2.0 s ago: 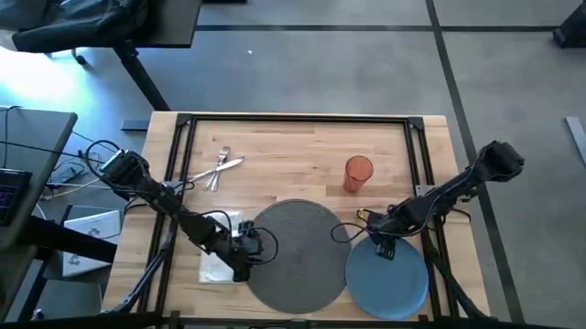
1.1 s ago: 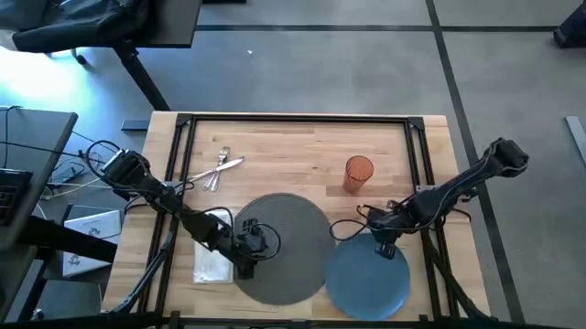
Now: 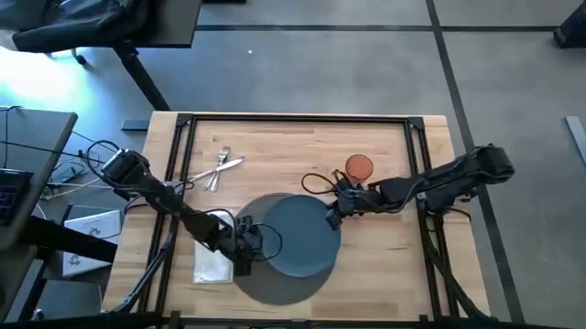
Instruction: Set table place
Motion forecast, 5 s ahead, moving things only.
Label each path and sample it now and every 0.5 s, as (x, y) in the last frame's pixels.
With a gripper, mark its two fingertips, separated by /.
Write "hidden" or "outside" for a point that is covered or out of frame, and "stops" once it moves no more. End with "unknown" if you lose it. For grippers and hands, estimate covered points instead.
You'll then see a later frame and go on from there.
blue plate: (299, 236) (290, 238) (288, 243) (286, 244) (285, 245) (292, 241) (302, 236) (300, 235) stops
round gray placemat: (282, 249) (282, 249) (282, 249) (282, 249) (282, 249) (289, 244) (298, 239) stops
white napkin: (214, 248) (214, 248) (214, 248) (214, 248) (214, 248) (220, 244) (224, 241) stops
left gripper: (240, 260)/(242, 252) (233, 257)/(235, 248) (231, 254)/(233, 246) (231, 254)/(233, 246) (231, 254)/(233, 246) (232, 254)/(234, 246) (233, 254)/(235, 246) (233, 254)/(235, 246) (234, 248)/(235, 239) (232, 226)/(230, 217) (228, 201)/(224, 193)
right gripper: (329, 216)/(331, 210) (320, 219)/(322, 214) (320, 223)/(322, 217) (328, 240)/(328, 230) (333, 252)/(331, 243) (338, 252)/(336, 246) (347, 248)/(345, 243) (345, 248)/(343, 242) (347, 247)/(345, 239) (346, 244)/(344, 236) (345, 241)/(343, 232)

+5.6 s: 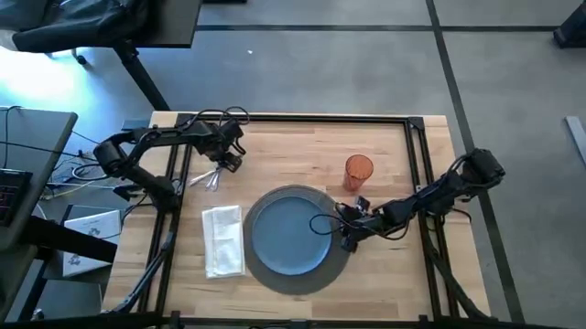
silver fork: (220, 168) (221, 165) (222, 162) (222, 159) (224, 153) (225, 162) (225, 181) hidden hidden hidden hidden
left gripper: (224, 170)/(216, 164) (224, 167)/(217, 162) (224, 165)/(218, 161) (223, 162)/(219, 160) (225, 157)/(221, 155) (227, 166)/(223, 163) (228, 183)/(224, 180) (231, 209)/(229, 206) (235, 240)/(236, 237) (236, 260)/(240, 257) (233, 262)/(238, 259)

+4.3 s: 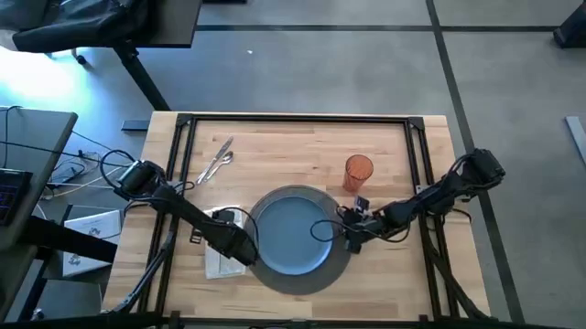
silver spoon: (219, 166) (219, 166) (219, 166) (219, 166) (219, 166) (219, 166) (219, 166) (219, 166) (223, 167) (244, 172) (265, 177)
left gripper: (237, 259)/(241, 256) (234, 261)/(239, 258) (231, 263)/(236, 260) (228, 264)/(234, 261) (226, 261)/(234, 257) (223, 258)/(233, 253) (223, 205)/(225, 198) (219, 172)/(211, 166) (222, 172)/(216, 167) (245, 175)/(240, 171) (267, 178)/(264, 174)
right gripper: (345, 239)/(343, 228) (346, 239)/(344, 229) (346, 239)/(344, 229) (346, 240)/(344, 229) (346, 240)/(344, 230) (346, 240)/(344, 230) (347, 240)/(345, 230) (350, 241)/(348, 231) (350, 241)/(349, 231) (344, 235)/(345, 225) (338, 229)/(340, 218)

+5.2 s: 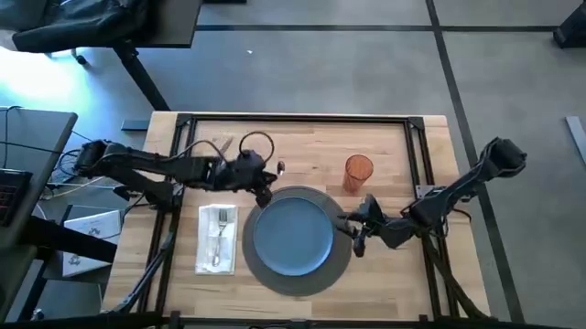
silver spoon: (273, 179) (292, 188) (306, 193) (312, 195) (318, 195) (346, 211) (367, 240) (372, 240) stops
left gripper: (276, 179)/(274, 175) (295, 187)/(293, 183) (309, 192)/(308, 188) (315, 194)/(313, 190) (315, 198)/(310, 189) (302, 203)/(296, 190) (295, 208)/(289, 195) stops
right gripper: (335, 227)/(339, 216) (321, 206)/(327, 195) (312, 190)/(318, 179) (313, 185)/(318, 177) (319, 185)/(321, 180) (342, 208)/(344, 204) (364, 230)/(367, 227) (368, 229)/(372, 226) stops

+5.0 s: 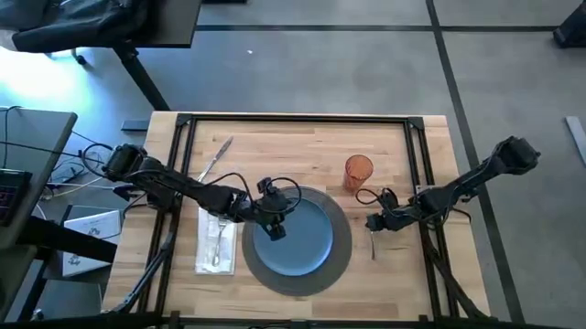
silver knife: (215, 161) (215, 161) (215, 161) (215, 161) (215, 161) (215, 161) (215, 161) (217, 162) (221, 165) (224, 168) (225, 169)
left gripper: (294, 210)/(288, 196) (292, 215)/(287, 201) (291, 216)/(286, 202) (285, 212)/(279, 198) (257, 186)/(251, 175) (231, 165)/(224, 156) (220, 163)/(212, 157) (220, 164)/(212, 160) (223, 167)/(217, 164) (226, 170)/(221, 168) (227, 172)/(221, 170)

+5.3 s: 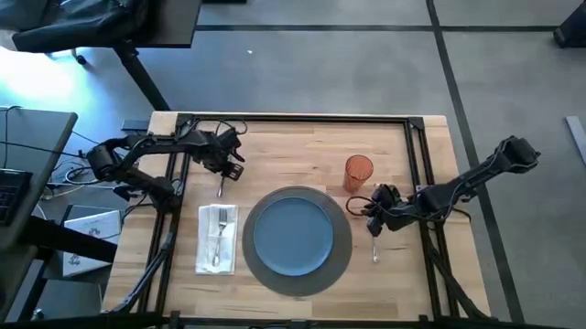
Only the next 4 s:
silver knife: (225, 170) (225, 170) (227, 168) (228, 171) (228, 172) (228, 172) (229, 172) (230, 174) (239, 180)
left gripper: (228, 174)/(222, 171) (229, 174)/(223, 170) (228, 173)/(223, 169) (230, 174)/(225, 170) (231, 172)/(226, 168) (229, 175)/(224, 172) (227, 178)/(223, 176) (228, 181)/(223, 178) (238, 185)/(234, 182)

